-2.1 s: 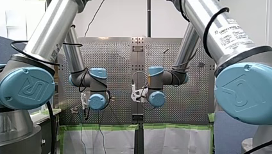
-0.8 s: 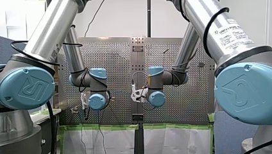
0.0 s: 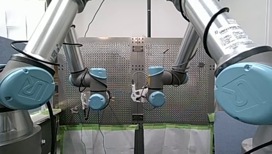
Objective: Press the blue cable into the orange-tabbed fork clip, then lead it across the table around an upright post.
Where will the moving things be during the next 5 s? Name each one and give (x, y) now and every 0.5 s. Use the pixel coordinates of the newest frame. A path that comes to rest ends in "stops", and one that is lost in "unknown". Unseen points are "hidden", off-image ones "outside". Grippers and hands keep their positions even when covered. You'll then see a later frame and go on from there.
blue cable: (99, 126) (99, 127) (98, 128) (97, 129) (96, 129) (95, 124) (93, 121) (93, 123) (92, 125) (89, 127) (89, 129)
robot's left gripper: (107, 94) (105, 100) (104, 103) (104, 103) (104, 103) (99, 101) (101, 90) (100, 94) (97, 95) (89, 102) (93, 108)
robot's right gripper: (146, 91) (146, 91) (146, 91) (143, 96) (145, 100) (144, 87) (142, 83) (138, 87) (134, 94) (134, 100) (137, 112)

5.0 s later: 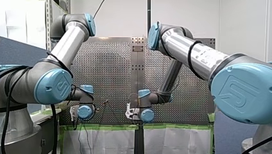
blue cable: (89, 129) (89, 129) (90, 128) (90, 128) (90, 128) (90, 127) (90, 126) (91, 126) (92, 126) (94, 126) (95, 126)
robot's left gripper: (93, 108) (93, 106) (94, 106) (94, 107) (95, 105) (96, 103) (95, 103) (95, 104) (95, 109) (97, 109) (98, 104)
robot's right gripper: (137, 112) (138, 113) (138, 112) (140, 111) (141, 111) (141, 108) (145, 106) stops

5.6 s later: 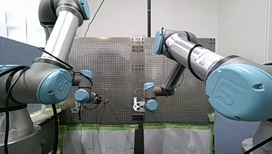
robot's left gripper: (99, 99) (99, 107) (97, 108) (98, 106) (99, 105) (99, 105) (101, 105) (106, 103) (110, 100) (111, 104) (112, 103)

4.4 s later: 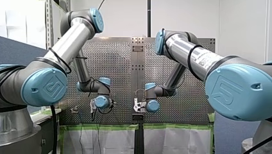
blue cable: (98, 126) (98, 126) (99, 126) (99, 126) (99, 126) (100, 124) (101, 119) (102, 113) (104, 108) (105, 102) (105, 100)
robot's left gripper: (111, 103) (112, 103) (112, 103) (112, 103) (114, 103) (117, 101) (119, 91) (119, 79) (119, 62) (119, 49) (120, 43)
robot's right gripper: (145, 107) (145, 107) (145, 107) (145, 107) (145, 107) (146, 100) (145, 87) (145, 73) (146, 57) (148, 49) (151, 41)

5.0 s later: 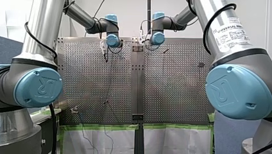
blue cable: (105, 100) (107, 94) (108, 94) (109, 94) (111, 94) (112, 94) (112, 94) (113, 95) stops
robot's left gripper: (120, 43) (122, 37) (125, 39) (131, 37) (141, 39) (146, 43) (150, 45) (152, 50) (152, 52) (151, 55) (150, 61)
robot's right gripper: (151, 41) (157, 35) (163, 36) (169, 36) (175, 37) (180, 39) (185, 40) (187, 41) (186, 48) (183, 56) (183, 66)

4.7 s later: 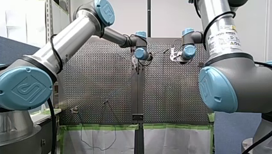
blue cable: (114, 96) (115, 95) (116, 93) (120, 90) (124, 88) (128, 86) (131, 84) (134, 83) stops
robot's left gripper: (151, 57) (149, 61) (148, 63) (147, 63) (146, 62) (146, 60) (146, 60) (146, 60) (145, 63) (145, 67) (144, 66)
robot's right gripper: (183, 61) (182, 67) (183, 73) (186, 87) (191, 97) (196, 106) (201, 120) (203, 126) stops

